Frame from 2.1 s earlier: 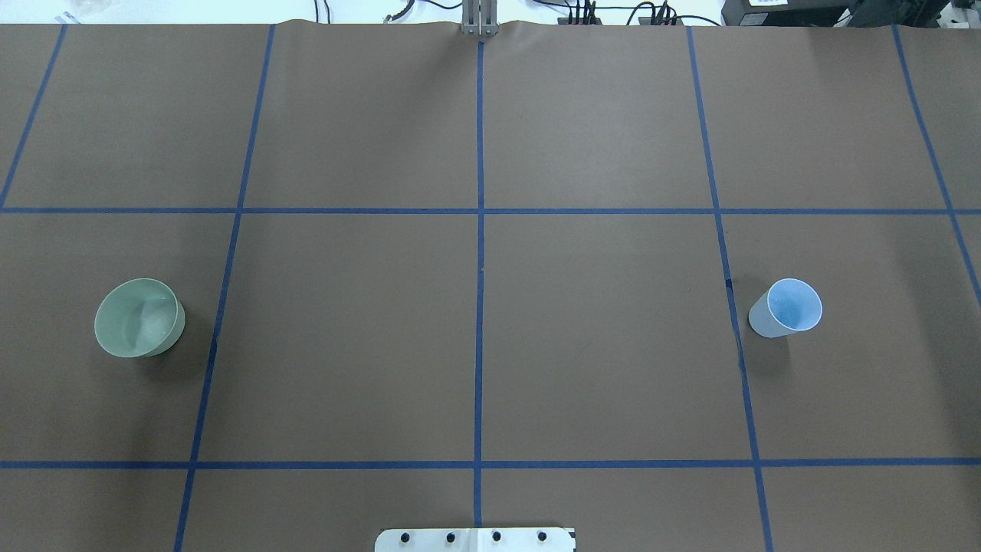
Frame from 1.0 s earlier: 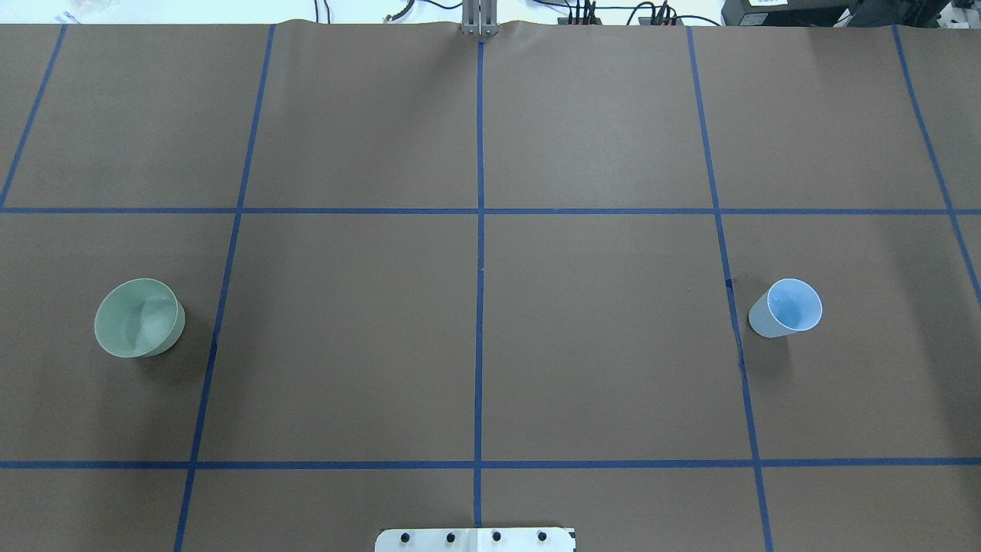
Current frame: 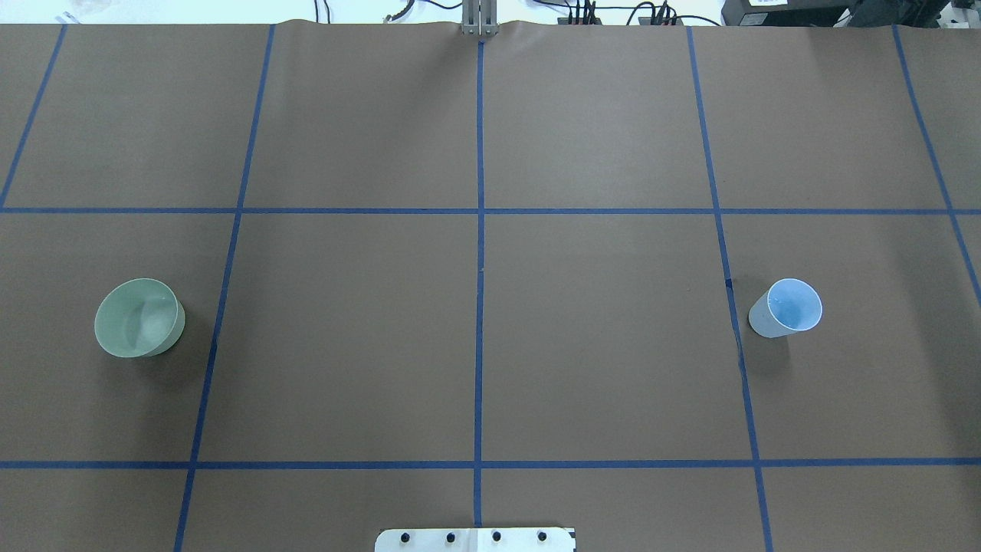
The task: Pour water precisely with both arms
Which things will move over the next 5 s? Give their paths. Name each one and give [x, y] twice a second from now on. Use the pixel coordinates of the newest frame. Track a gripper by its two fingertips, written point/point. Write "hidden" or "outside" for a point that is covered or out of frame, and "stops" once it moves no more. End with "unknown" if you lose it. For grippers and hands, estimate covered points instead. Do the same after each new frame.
pale green bowl: [139, 317] [139, 317] [139, 317] [139, 317] [156, 315] [231, 286] [348, 267] [474, 268] [494, 272] stops
robot's left gripper: outside outside [32, 268]/[83, 274] [85, 299]/[130, 307] [121, 307]/[123, 307] [182, 280]/[183, 280] [331, 263]/[332, 264] [446, 264]/[447, 264] [448, 266]/[470, 267] [385, 226]/[442, 231] [175, 175]/[239, 198]

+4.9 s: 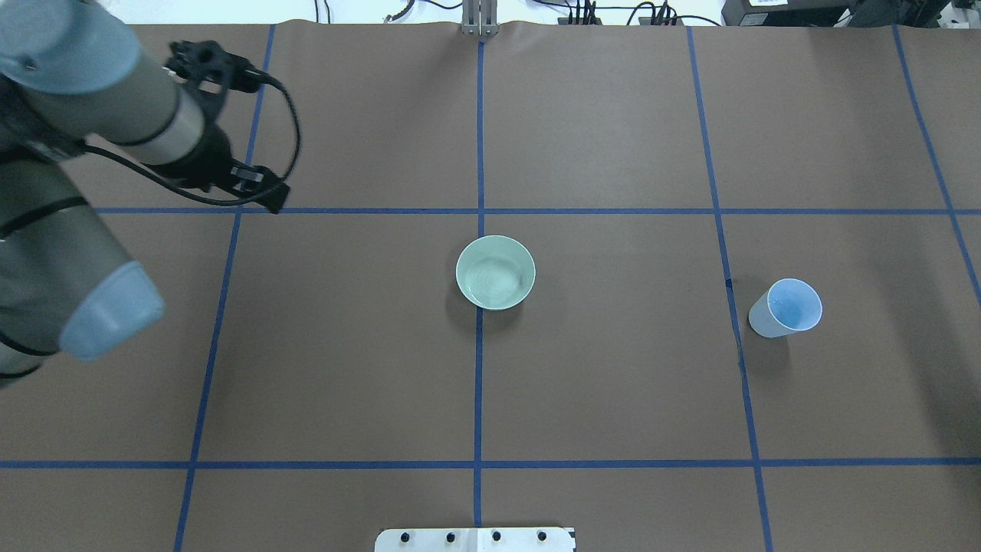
light blue cup: [785, 308] [785, 308] [785, 308] [785, 308] [785, 308] [785, 308] [785, 308] [785, 308] [790, 307] [797, 302] [797, 279]
robot's left gripper: [208, 183]/[271, 204] outside outside outside stops
robot's right gripper: outside outside [894, 207]/[961, 219] [820, 238]/[888, 258] [766, 280]/[832, 302] [758, 306]/[822, 330] [743, 313]/[802, 336] [746, 311]/[805, 333] [760, 297]/[817, 319] [773, 289]/[818, 306] [777, 267]/[824, 282]

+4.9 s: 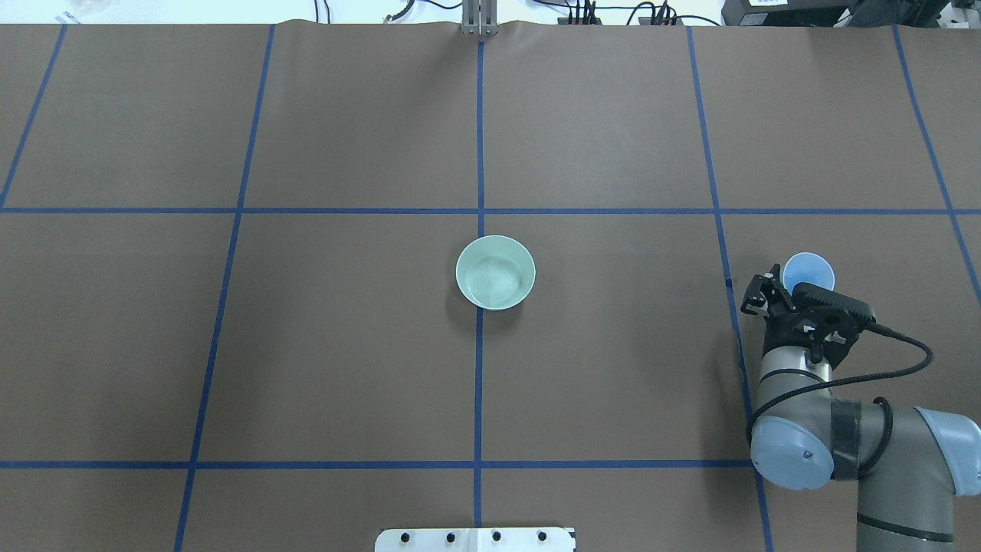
light blue cup: [802, 282] [764, 258] [685, 268] [592, 285] [538, 296] [526, 300] [529, 300] hidden [517, 287] [529, 291] [527, 283]
robot's right gripper: [777, 270]/[824, 286] [736, 251]/[786, 257] [662, 265]/[706, 255] [566, 298]/[601, 270] [505, 309]/[536, 277] [512, 304]/[545, 272] [508, 305]/[541, 274] [494, 302]/[528, 272] [490, 297]/[524, 266] [512, 299]/[545, 266] [512, 293]/[544, 258]

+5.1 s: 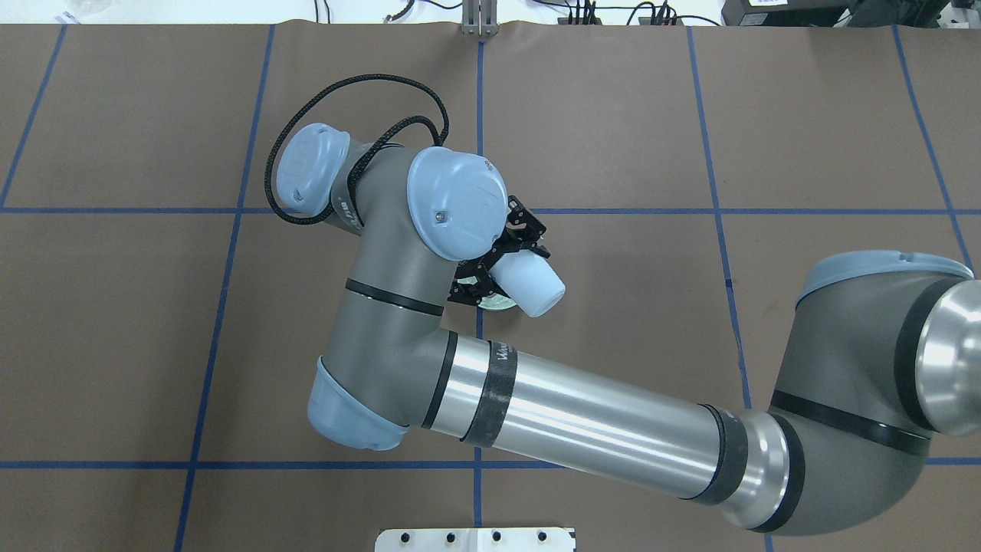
light blue cup: [527, 282] [529, 279] hidden [644, 227] [707, 223] [753, 230] [792, 234] [812, 241] [808, 253] stops
robot's right gripper: [512, 292]/[544, 257] [513, 283]/[545, 248] [550, 256]/[588, 224] [621, 228]/[663, 200] [674, 219]/[718, 199] [736, 231]/[779, 217] [780, 228]/[822, 219] [781, 242]/[822, 233] [776, 244]/[832, 235] [773, 241]/[829, 231] [789, 205]/[843, 195]

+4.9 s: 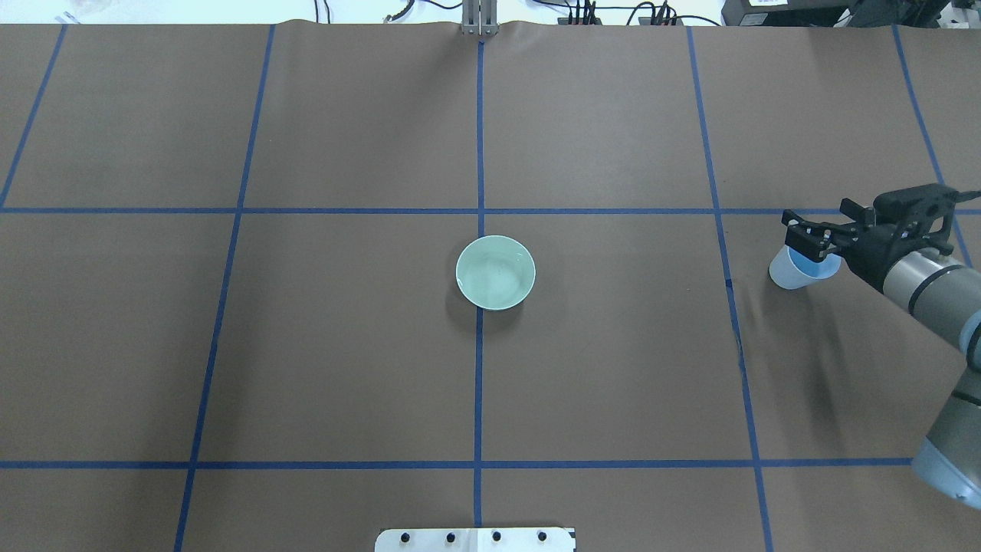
pale green bowl: [495, 273] [495, 273] [495, 273] [495, 273] [495, 273] [495, 273] [495, 273] [498, 274] [501, 276] [442, 270] [366, 263]
robot's left gripper: outside outside outside outside [128, 172]/[187, 167] [326, 220]/[384, 211] [402, 254]/[458, 246] [430, 278]/[475, 273] [460, 280]/[464, 280] [452, 265]/[453, 265] [342, 259]/[344, 259]
robot's right gripper: [786, 212]/[840, 202] [816, 157]/[871, 147] [897, 129]/[956, 114] outside outside outside outside outside stops

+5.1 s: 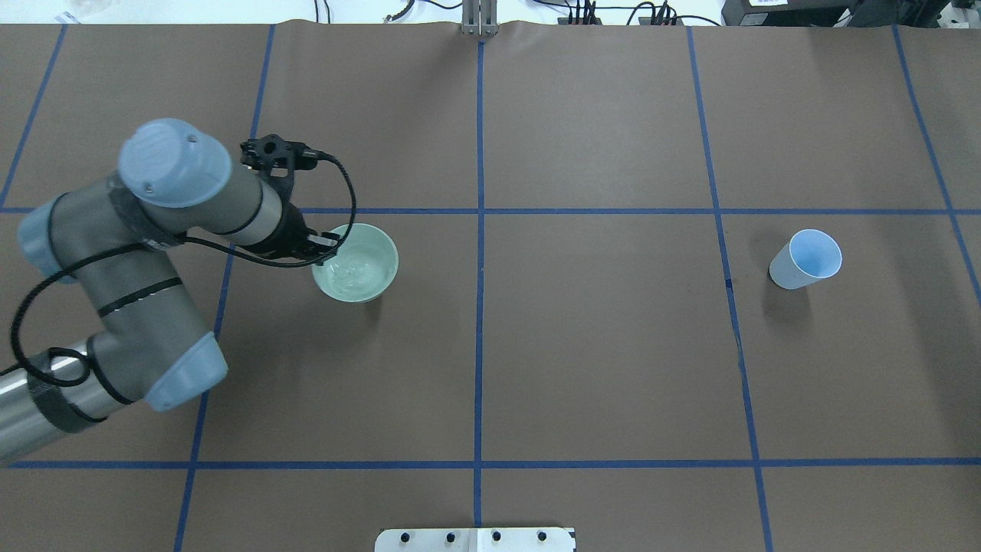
pale green bowl: [354, 262] [214, 261] [101, 261] [79, 267] stops
robot's left gripper: [321, 257]/[323, 258] [181, 249]/[182, 249] [71, 246]/[72, 246] [48, 249]/[49, 249] [20, 227]/[45, 239] outside outside outside outside outside outside

